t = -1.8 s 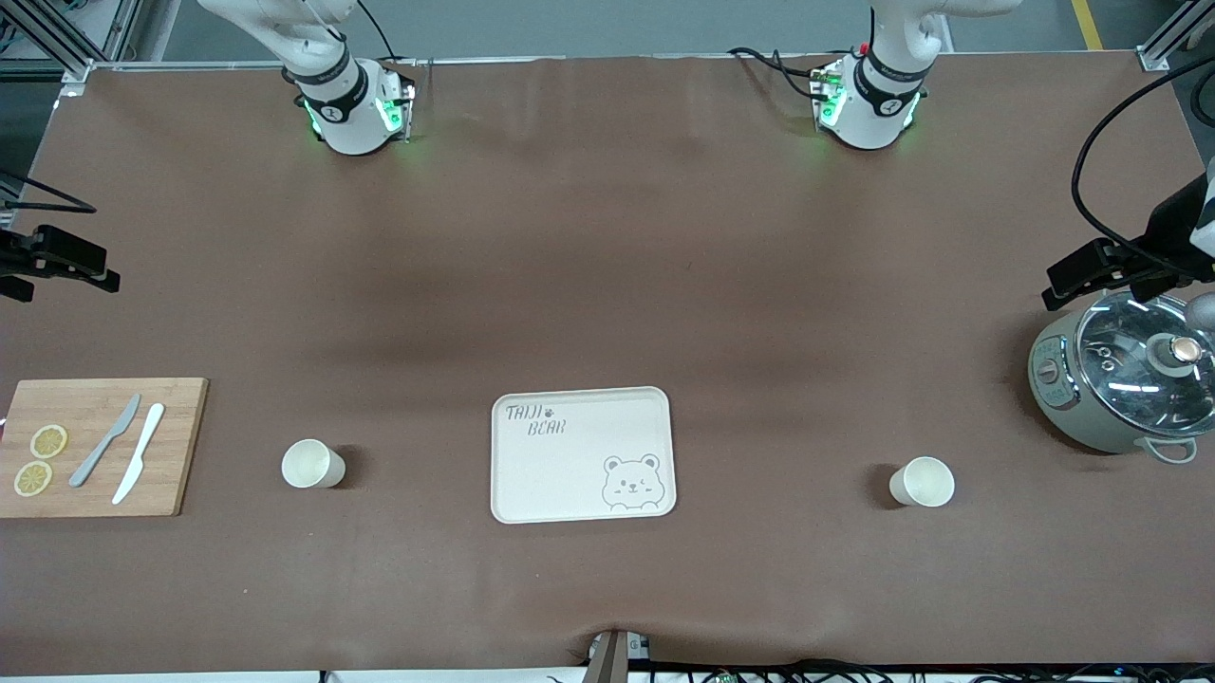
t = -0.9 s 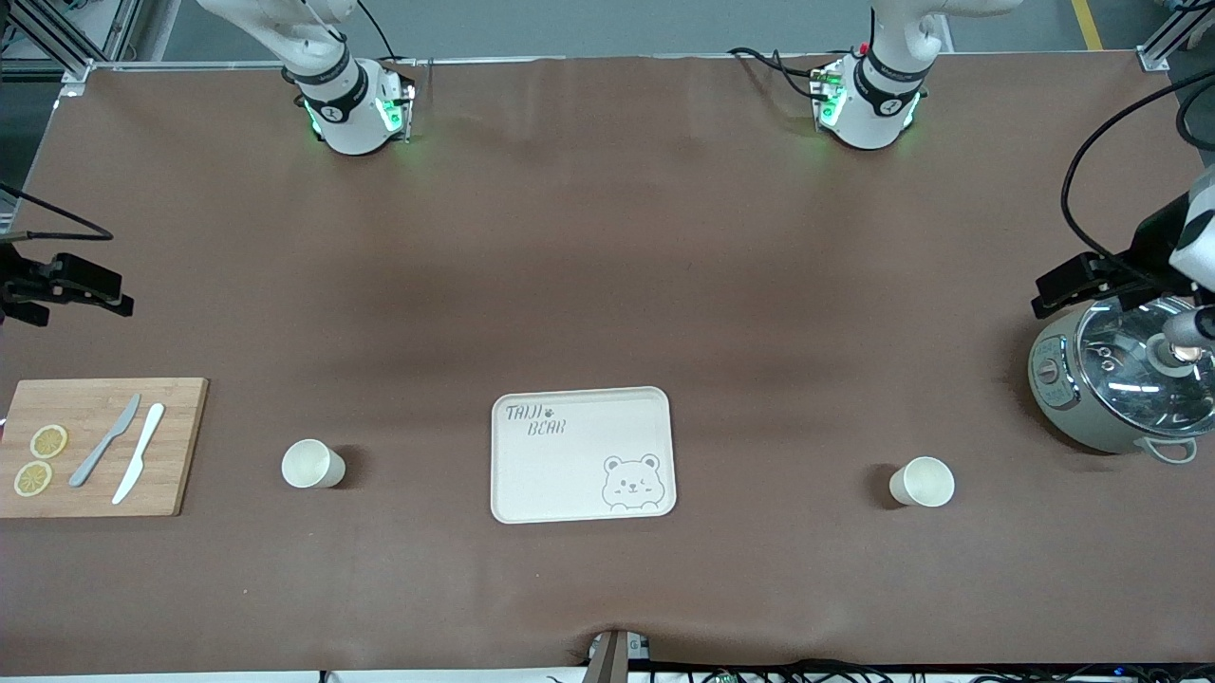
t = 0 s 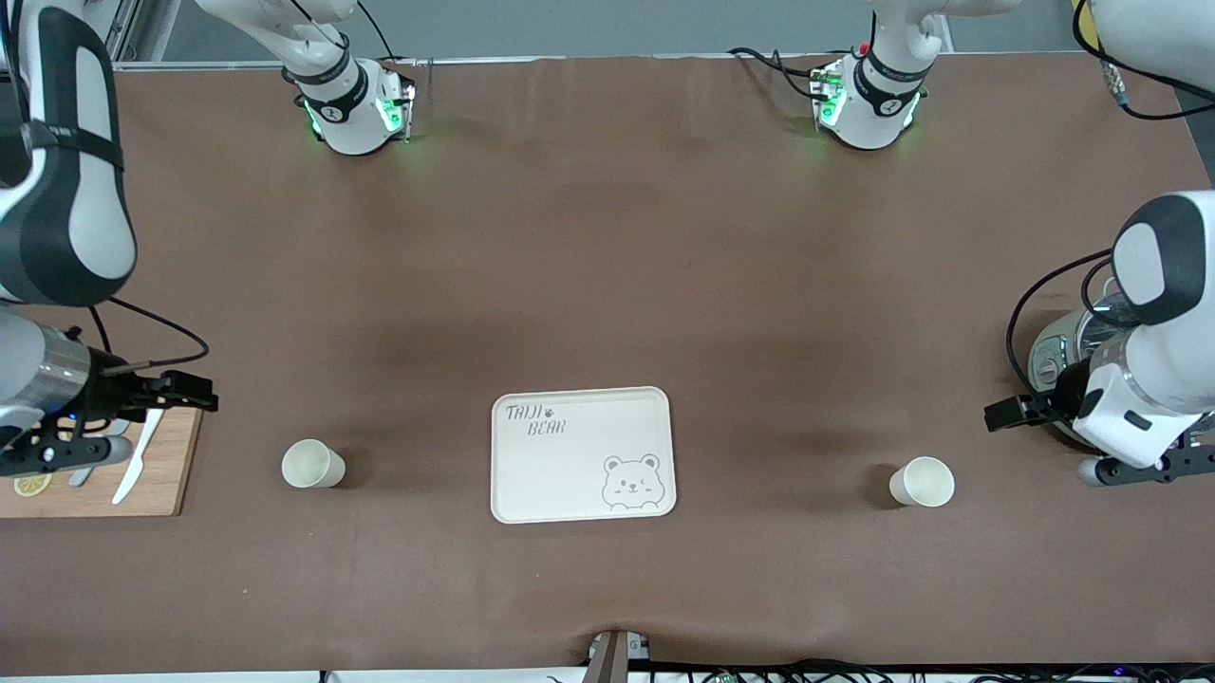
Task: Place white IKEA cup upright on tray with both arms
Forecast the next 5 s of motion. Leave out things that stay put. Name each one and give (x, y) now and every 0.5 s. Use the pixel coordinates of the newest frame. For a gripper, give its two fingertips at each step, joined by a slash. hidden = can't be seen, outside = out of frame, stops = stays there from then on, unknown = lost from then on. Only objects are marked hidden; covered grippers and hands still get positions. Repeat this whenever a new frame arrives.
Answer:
white cup: (313, 465) (313, 465) (313, 465) (313, 465) (313, 465) (313, 465) (314, 465) (315, 465) (315, 466) (323, 470) (361, 471)
white cup: (921, 482) (921, 482) (921, 482) (921, 482) (921, 482) (922, 484) (921, 490) (889, 491) (825, 482) (750, 463) (682, 446)
robot's left gripper: (991, 426)/(1057, 416) (974, 463)/(1034, 453) (941, 478)/(997, 469) (925, 485)/(978, 477) (926, 485)/(961, 479) (937, 486)/(940, 485) (941, 493)/(943, 493) (912, 491)/(915, 491) (837, 478)/(840, 477) (764, 458)/(766, 457) (693, 441)/(695, 440)
robot's right gripper: (149, 416)/(215, 406) (191, 445)/(250, 436) (235, 462)/(290, 453) (258, 468)/(310, 459) (269, 473)/(320, 464) (272, 473)/(320, 465) (291, 471)/(313, 468) (302, 470)/(303, 469) (301, 471)/(303, 470) (313, 477)/(315, 476) (342, 476)/(344, 476)

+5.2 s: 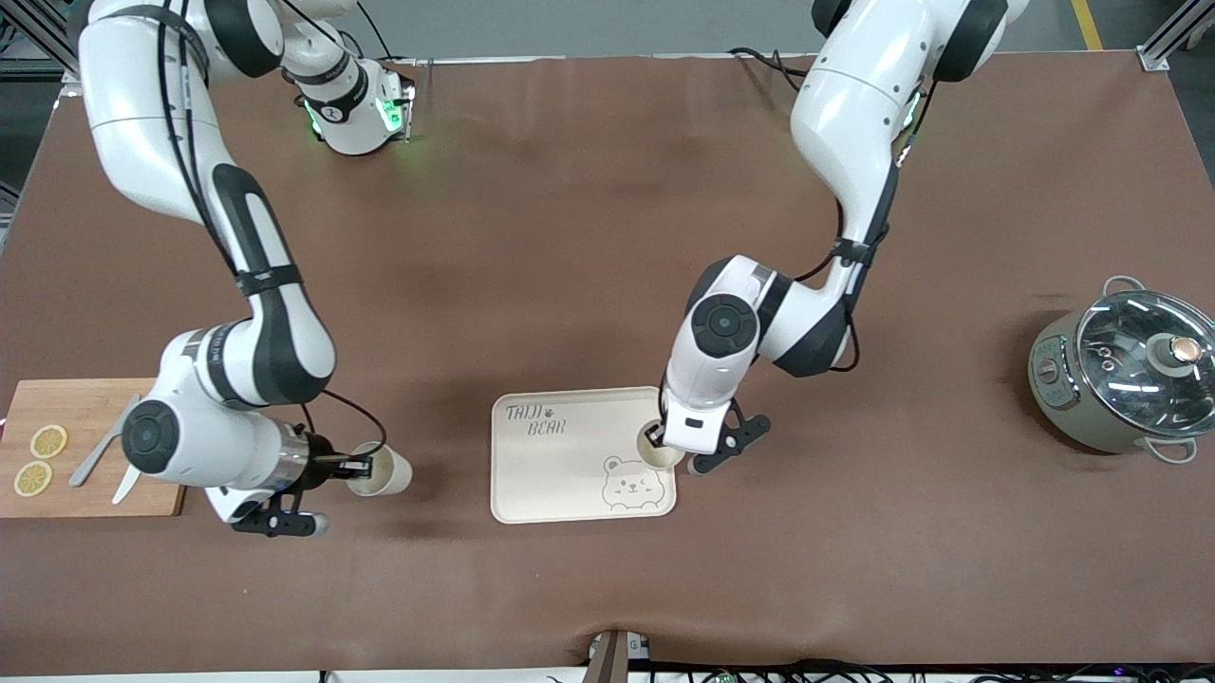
white cup: (380, 471) (462, 455) (505, 452) (525, 454) (533, 455) stops
robot's left gripper: (673, 438)/(675, 437) (651, 432)/(653, 430) (643, 435)/(658, 426) (630, 451)/(673, 425) (679, 459)/(729, 430) (752, 437)/(808, 411) (837, 415)/(900, 394) (910, 385)/(979, 373) (984, 349)/(1059, 345) (1024, 315)/(1102, 313) (1050, 308)/(1133, 307)
robot's right gripper: (368, 471)/(370, 471) (449, 453)/(451, 454) (492, 450)/(493, 451) (518, 452)/(519, 452) (524, 453)/(525, 454) (516, 451)/(535, 456) (494, 451)/(541, 463) (475, 433)/(526, 447) (411, 339)/(474, 352) (272, 282)/(342, 288) (111, 260)/(186, 260)

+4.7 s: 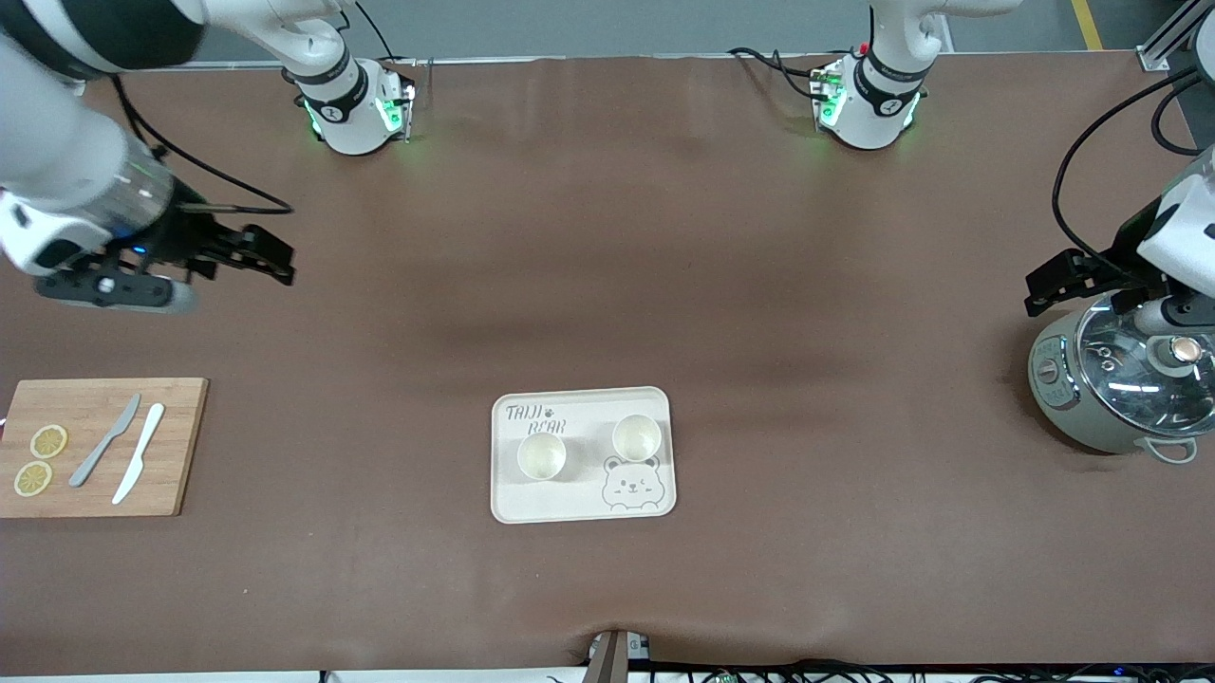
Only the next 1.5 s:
robot's left gripper: (1032, 310)/(1111, 308) (1055, 300)/(1140, 298) (1052, 288)/(1137, 286) (1054, 288)/(1138, 286)
robot's right gripper: (216, 272)/(288, 276) (51, 262)/(126, 264) (28, 272)/(104, 275) (21, 274)/(97, 278)

